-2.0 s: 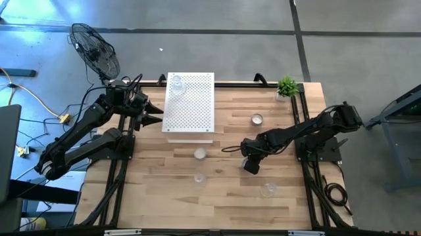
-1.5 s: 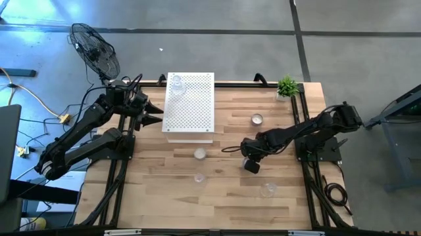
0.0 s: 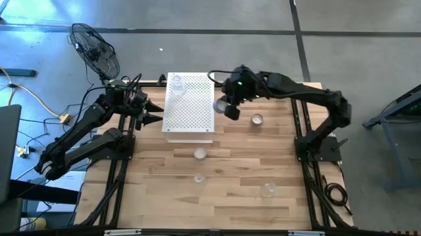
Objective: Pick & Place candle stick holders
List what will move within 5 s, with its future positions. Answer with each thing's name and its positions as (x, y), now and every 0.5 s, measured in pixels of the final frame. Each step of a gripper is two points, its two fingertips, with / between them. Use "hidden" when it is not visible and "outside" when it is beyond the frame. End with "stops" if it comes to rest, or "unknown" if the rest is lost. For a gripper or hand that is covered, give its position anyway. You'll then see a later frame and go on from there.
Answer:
tealight candle in metal holder: (220, 106) (215, 108) (210, 111) (206, 121) (204, 123) (204, 121) stops
robot's left gripper: (163, 111)/(162, 119) (164, 107)/(161, 115) (164, 107)/(162, 115) (164, 105)/(162, 113) (164, 105)/(162, 114) (164, 106)/(162, 114) (164, 106)/(162, 115) (164, 106)/(162, 115) (164, 107)/(162, 115) (168, 115)/(164, 125) (167, 123)/(161, 135)
robot's right gripper: (221, 99)/(221, 99) (210, 93)/(210, 93) (212, 105)/(212, 105) (206, 114)/(206, 114) (204, 118)/(204, 118) (204, 114)/(204, 114) (203, 112)/(204, 112) (202, 112)/(203, 107) (201, 109)/(201, 103) (220, 138)/(219, 132) (230, 154)/(230, 148)

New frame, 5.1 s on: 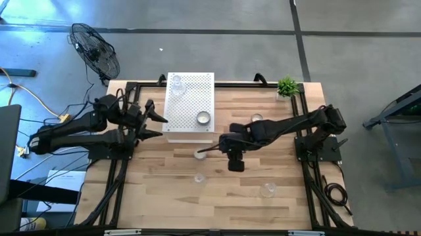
robot's left gripper: (167, 123)/(162, 134) (173, 131)/(168, 146) (181, 151)/(172, 168) (186, 158)/(181, 173) (190, 159)/(187, 174) (194, 166)/(189, 184) (197, 168)/(193, 185) (200, 171)/(197, 188) (201, 168)/(198, 185) (202, 170)/(199, 187) (203, 169)/(201, 186)
robot's right gripper: (227, 154)/(227, 149) (214, 169)/(213, 164) (218, 191)/(217, 185) (220, 196)/(218, 190) (219, 193)/(217, 186) stops

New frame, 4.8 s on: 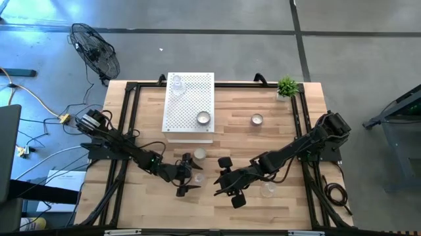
clear glass candlestick holder: (199, 179) (199, 179) (199, 178) (198, 178) (197, 178) (197, 167) (199, 118) (202, 82) (201, 71) (198, 71) (195, 72)
robot's left gripper: (203, 170)/(201, 187) (203, 169)/(201, 186) (202, 172)/(201, 182) (202, 173)/(201, 179) (203, 175)/(203, 181) (201, 163)/(202, 169) (199, 113)/(202, 120) (196, 61)/(200, 66) (199, 61)/(203, 64) (193, 62)/(196, 65) (192, 63)/(196, 66)
robot's right gripper: (216, 191)/(214, 185) (216, 191)/(214, 185) (216, 191)/(214, 185) (216, 191)/(214, 185) (216, 197)/(214, 190) (222, 205)/(219, 199) (228, 209)/(225, 202) (228, 209)/(225, 202) (228, 208)/(226, 200) (228, 205)/(226, 198) (228, 204)/(225, 197)

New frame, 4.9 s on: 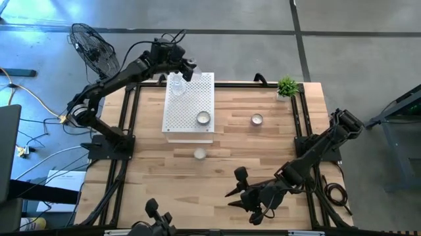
clear glass candlestick holder: (195, 71) (196, 75) (195, 77) (194, 79) stops
robot's left gripper: (192, 62)/(196, 65) (195, 66)/(198, 69) (194, 71)/(197, 74) (192, 75)/(195, 78) (189, 77)/(194, 83) (192, 77)/(195, 82) (180, 69)/(184, 75) (162, 74)/(165, 81) (149, 93)/(149, 101) (153, 107)/(154, 113) (154, 111)/(154, 117)
robot's right gripper: (228, 204)/(226, 197) (227, 202)/(225, 195) (226, 201)/(223, 194) (226, 201)/(223, 194) (226, 201)/(223, 194) (226, 201)/(223, 194) (226, 201)/(223, 194) (224, 193)/(222, 186) (230, 165)/(232, 158) (229, 167)/(231, 160) (227, 174)/(229, 161)

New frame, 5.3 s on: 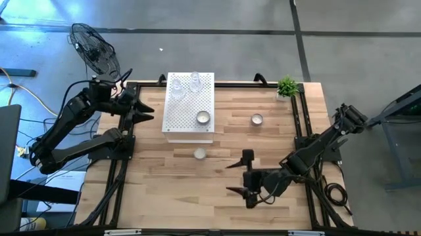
robot's left gripper: (154, 112)/(154, 118) (147, 115)/(146, 122) (136, 119)/(134, 127) (136, 116)/(134, 124) (136, 116)/(134, 124) (136, 114)/(135, 122) (136, 114)/(135, 122) (136, 114)/(135, 122) (135, 111)/(135, 119) stops
robot's right gripper: (226, 186)/(225, 168) (250, 138)/(260, 126) (265, 130)/(276, 122) (260, 134)/(270, 125) (260, 138)/(267, 129) (255, 136)/(262, 127) (254, 133)/(261, 124) (254, 133)/(261, 124) (254, 133)/(260, 125) (251, 139)/(256, 129) (252, 137)/(257, 126)

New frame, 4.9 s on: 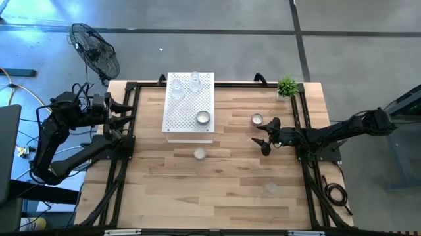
robot's right gripper: (251, 138)/(256, 128) (254, 131)/(260, 122) (255, 126)/(262, 117) (255, 127)/(261, 118) (254, 129)/(260, 119) (255, 127)/(263, 117) (255, 124)/(264, 118) (257, 127)/(266, 119) (256, 129)/(265, 120) (251, 128)/(261, 118) (249, 123)/(259, 114)

